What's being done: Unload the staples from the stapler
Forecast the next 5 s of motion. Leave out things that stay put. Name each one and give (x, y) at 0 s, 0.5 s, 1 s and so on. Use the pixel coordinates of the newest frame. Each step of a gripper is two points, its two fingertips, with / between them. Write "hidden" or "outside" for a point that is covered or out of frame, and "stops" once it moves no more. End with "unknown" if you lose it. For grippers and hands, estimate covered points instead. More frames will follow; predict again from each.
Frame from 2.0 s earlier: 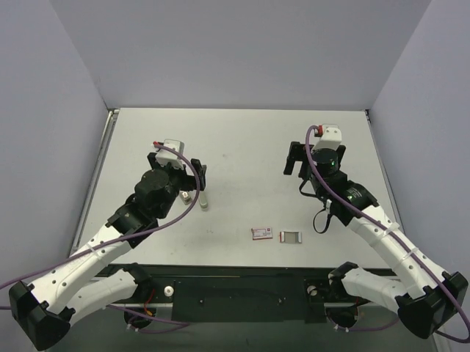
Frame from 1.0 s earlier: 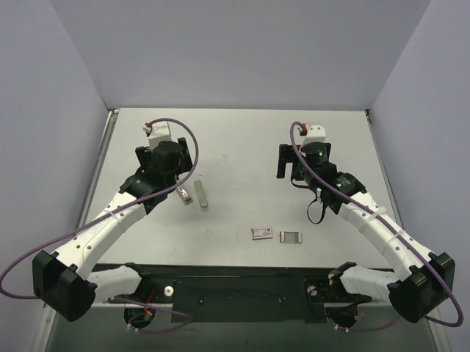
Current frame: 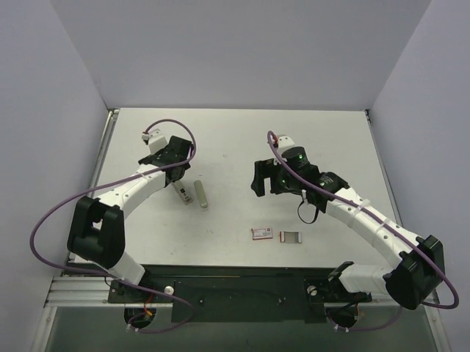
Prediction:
large grey stapler with black tip: (180, 188) (180, 188) (180, 188) (180, 188) (180, 188) (180, 188) (183, 175) (195, 183) (209, 222) (214, 242) (213, 246)
robot's left gripper: (155, 177)/(175, 166) (158, 180)/(176, 168) (164, 178)/(178, 169) (165, 173)/(176, 167) (166, 174)/(176, 168) (168, 173)/(174, 169) (170, 160)/(177, 157) (187, 164)/(193, 164) (208, 199)/(211, 203) (216, 219)/(216, 225) (216, 223)/(215, 229)
robot's right gripper: (252, 186)/(275, 180) (248, 193)/(270, 185) (246, 197)/(268, 188) (245, 199)/(267, 190) (245, 200)/(266, 191) (244, 201)/(265, 192) (245, 200)/(266, 191) (258, 202)/(278, 192) (259, 216)/(275, 200) (236, 234)/(243, 212) (226, 238)/(230, 217)

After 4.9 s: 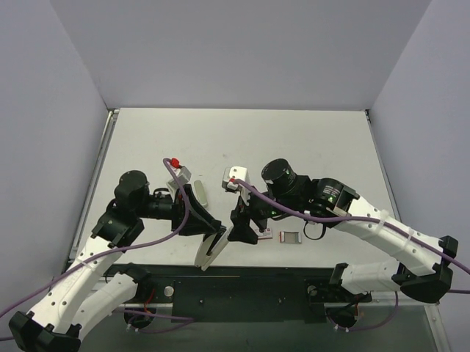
large grey stapler with black tip: (213, 246) (212, 247) (211, 249) (210, 248) (209, 248) (210, 247) (214, 238) (217, 225) (216, 216) (215, 213) (214, 211)
robot's left gripper: (216, 222)/(216, 229) (216, 224)/(215, 230) (215, 225)/(213, 232) (214, 225)/(213, 232) (214, 227)/(213, 234) (213, 224)/(212, 232) (216, 212)/(216, 219) (215, 200)/(217, 206) (213, 191)/(217, 196) (212, 189)/(216, 193) (211, 187)/(215, 191)
robot's right gripper: (228, 238)/(232, 216) (221, 236)/(224, 217) (219, 237)/(220, 223) (218, 238)/(218, 230) (219, 239)/(219, 235) (225, 243)/(225, 238) (236, 240)/(241, 226) (245, 213)/(253, 202) (233, 190)/(235, 189) (224, 178)/(227, 178) (220, 184)/(222, 183)

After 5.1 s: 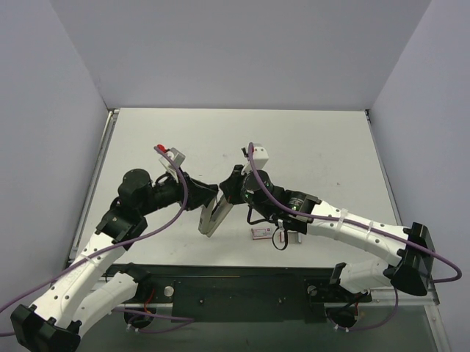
large grey stapler with black tip: (214, 211) (216, 208) (219, 199) (218, 193) (220, 189) (219, 187) (219, 186) (222, 183) (223, 188) (218, 192) (220, 192)
strip of staples: hidden hidden hidden hidden (234, 217) (234, 224) (235, 230) stops
robot's left gripper: (211, 187)/(215, 191) (212, 183)/(217, 186) (215, 170)/(221, 173) (215, 163)/(221, 164) (217, 149)/(223, 150) (222, 146)/(229, 147) (228, 141)/(234, 142) (222, 139)/(229, 141) (216, 148)/(222, 151) (210, 152)/(216, 155) (204, 151)/(209, 152)
robot's right gripper: (220, 185)/(222, 185) (223, 190)/(225, 190) (230, 188)/(232, 188) (228, 190)/(230, 190) (225, 199)/(227, 199) (220, 198)/(222, 198) (218, 198)/(220, 198) (227, 194)/(228, 194) (244, 191)/(246, 191) (268, 197)/(270, 196) (248, 229)/(250, 229)

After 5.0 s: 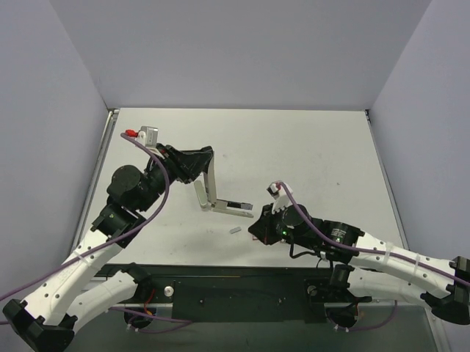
large grey stapler with black tip: (220, 192) (217, 194) (220, 204) (219, 205) (224, 218) (222, 234) (223, 242) (225, 245) (230, 237) (206, 203) (183, 168)
robot's left gripper: (204, 151)/(209, 152) (196, 158)/(201, 157) (200, 172)/(205, 171) (208, 179)/(212, 180) (221, 194)/(223, 199) (222, 208)/(222, 214) (221, 213)/(221, 221) (228, 224)/(227, 231) (228, 215)/(229, 223) (206, 171)/(214, 174) (176, 140)/(185, 141)
robot's right gripper: (248, 229)/(250, 228) (244, 225)/(246, 224) (245, 213)/(247, 212) (245, 209)/(247, 208) (252, 223)/(253, 221) (240, 240)/(240, 238) (223, 238)/(223, 236) (230, 247)/(229, 246) (245, 238)/(245, 234) (266, 211)/(271, 206) (271, 218)/(279, 213)

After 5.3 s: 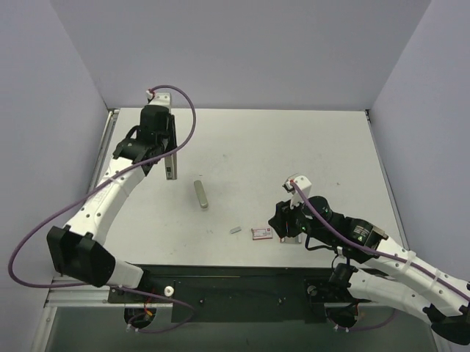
robot's left gripper: (162, 139)/(171, 139) (166, 134)/(174, 134) (171, 137)/(178, 137) (170, 139)/(180, 139) (164, 135)/(184, 135) (178, 153)/(202, 151) (184, 178)/(206, 173) (188, 182)/(210, 176) (187, 191)/(206, 186) (189, 191)/(204, 187) (193, 189)/(199, 187)
robot's right gripper: (270, 221)/(280, 215) (269, 226)/(280, 219) (270, 226)/(282, 219) (268, 227)/(282, 220) (271, 229)/(286, 221) (272, 229)/(292, 222) (270, 230)/(292, 223) (271, 230)/(292, 224) (271, 231)/(291, 225) stops

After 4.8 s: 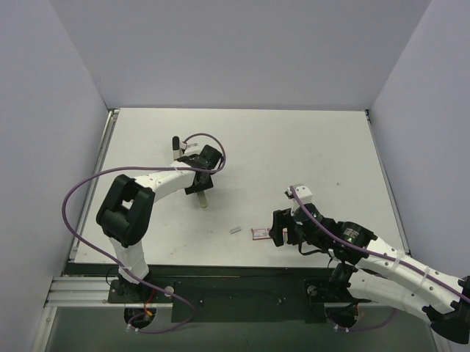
small beige stapler: (201, 194) (203, 192) (213, 195) (228, 206) (233, 234) (231, 247) (231, 249) (231, 251) (231, 254) (228, 255) (225, 254)
robot's left gripper: (190, 190)/(202, 187) (194, 188)/(201, 187) (213, 180)/(220, 180) (230, 193)/(234, 197) (236, 220)/(237, 225) (237, 235)/(237, 242) (237, 238)/(236, 245) (237, 240)/(236, 247) (237, 242)/(237, 250) (236, 243)/(236, 250) (234, 233)/(235, 240)
robot's right gripper: (270, 233)/(289, 227) (270, 233)/(289, 227) (270, 233)/(288, 226) (265, 226)/(281, 216) (254, 239)/(263, 222) (243, 244)/(248, 227) (238, 245)/(241, 232) (237, 246)/(238, 238) (238, 249)/(239, 244) (240, 253)/(241, 248) (245, 266)/(246, 262)

